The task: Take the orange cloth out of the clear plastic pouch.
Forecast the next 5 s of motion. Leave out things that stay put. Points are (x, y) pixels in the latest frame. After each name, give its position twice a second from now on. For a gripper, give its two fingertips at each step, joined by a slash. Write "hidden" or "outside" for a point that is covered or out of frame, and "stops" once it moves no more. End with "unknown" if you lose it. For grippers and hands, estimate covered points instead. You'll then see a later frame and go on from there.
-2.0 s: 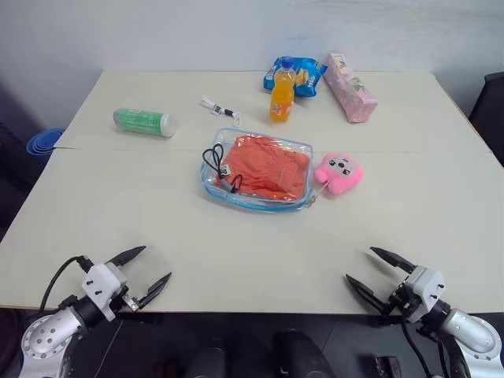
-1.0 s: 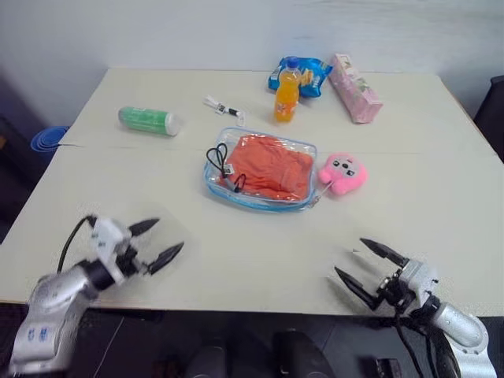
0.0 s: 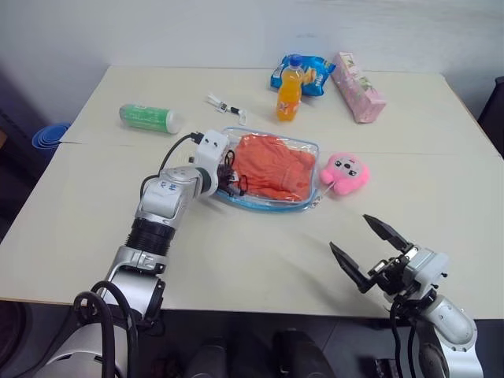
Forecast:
black cord lanyard with grey clasp: (228, 169) (157, 182) (76, 206) (72, 206) stops
clear plastic pouch with blue trim: (263, 170) (266, 170) (269, 169) (265, 169) (267, 169) (265, 169) (259, 169) (267, 190) (271, 200) (278, 206) (277, 205)
orange cloth: (268, 168) (271, 168) (273, 168) (269, 168) (272, 168) (269, 166) (262, 167) (271, 188) (274, 196) (282, 201) (281, 201)
pink plush keychain: (343, 173) (347, 174) (350, 175) (346, 174) (349, 175) (345, 174) (341, 175) (345, 181) (347, 185) (354, 187) (356, 198)
left gripper: (234, 175)/(237, 179) (155, 183)/(158, 186) (80, 199)/(91, 208) (101, 170)/(132, 191) (167, 205)/(175, 243) (226, 170)/(233, 198) (227, 197)/(228, 199) (236, 211)/(238, 228) (242, 214)/(245, 245) (247, 217)/(248, 259) (242, 215)/(244, 257)
right gripper: (363, 214)/(330, 242) (342, 208)/(312, 241) (317, 212)/(296, 254) (335, 228)/(318, 269) (375, 247)/(351, 284) (378, 212)/(343, 244) (382, 228)/(347, 258) (382, 212)/(350, 238) (381, 188)/(353, 205) (361, 176)/(341, 183) (356, 193)/(351, 196)

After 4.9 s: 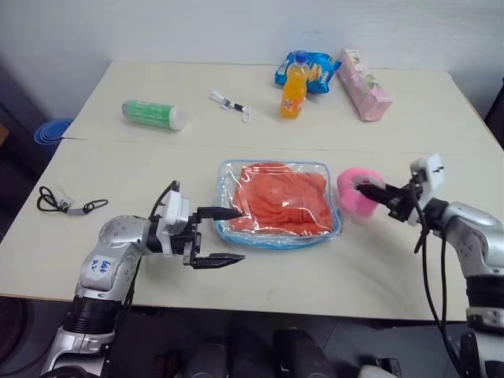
clear plastic pouch with blue trim: (278, 206) (272, 205) (275, 205) (275, 205) (268, 204) (266, 198) (268, 196) (272, 195) (278, 194) (283, 194) (286, 194)
orange cloth: (282, 201) (276, 200) (279, 200) (279, 200) (272, 198) (270, 194) (273, 194) (278, 192) (283, 192) (287, 192) (290, 192)
pink plush keychain: (360, 191) (343, 227) (317, 241) (301, 249) (295, 249) (284, 251) (254, 242) (208, 231) (173, 216) (159, 213) (180, 218)
left gripper: (243, 215)/(245, 257) (239, 217)/(243, 256) (240, 218)/(243, 256) (239, 220)/(240, 258) (239, 223)/(240, 263) (258, 222)/(257, 262) (242, 228)/(244, 249) (209, 228)/(213, 233) (176, 211)/(180, 217) (165, 200)/(169, 216) (199, 194)/(200, 218)
right gripper: (358, 185)/(354, 187) (345, 223)/(339, 232) (324, 225)/(320, 257) (326, 219)/(323, 263) (339, 204)/(337, 233) (319, 216)/(322, 220) (320, 219)/(324, 223) (324, 220)/(329, 224) (331, 220)/(335, 225) (339, 218)/(336, 234) (350, 227)/(339, 251)

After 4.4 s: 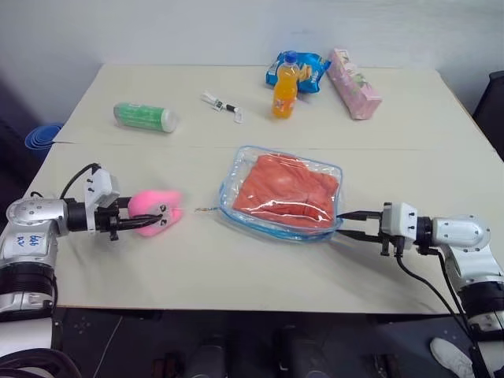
black cord lanyard with grey clasp: (64, 207) (68, 205) (72, 203) (75, 202) (75, 202) (75, 202) (75, 202) (75, 202) (73, 202) stops
clear plastic pouch with blue trim: (282, 194) (286, 194) (289, 194) (292, 195) (295, 194) (302, 197) (308, 201) (309, 201) stops
orange cloth: (286, 191) (289, 192) (293, 193) (295, 194) (298, 193) (304, 196) (310, 198) (310, 198) (310, 210) (311, 223) (320, 239)
pink plush keychain: (154, 212) (175, 217) (197, 222) (213, 226) (211, 232) (211, 229) (213, 229) (212, 230) (212, 232) stops
left gripper: (158, 202)/(163, 216) (192, 195)/(194, 217) (226, 189)/(225, 219) (254, 184)/(251, 220) (254, 206)/(249, 213) (265, 196)/(269, 202) (272, 205)/(276, 211) (274, 206)/(279, 212) (277, 205)/(280, 211) stops
right gripper: (336, 217)/(335, 231) (348, 226)/(339, 248) (359, 235)/(342, 265) (365, 242)/(343, 279) (364, 240)/(340, 276) (318, 257)/(303, 299) (308, 220)/(289, 240) (299, 224)/(284, 234) (303, 231)/(290, 240) (306, 238)/(296, 246) (320, 244)/(312, 250)

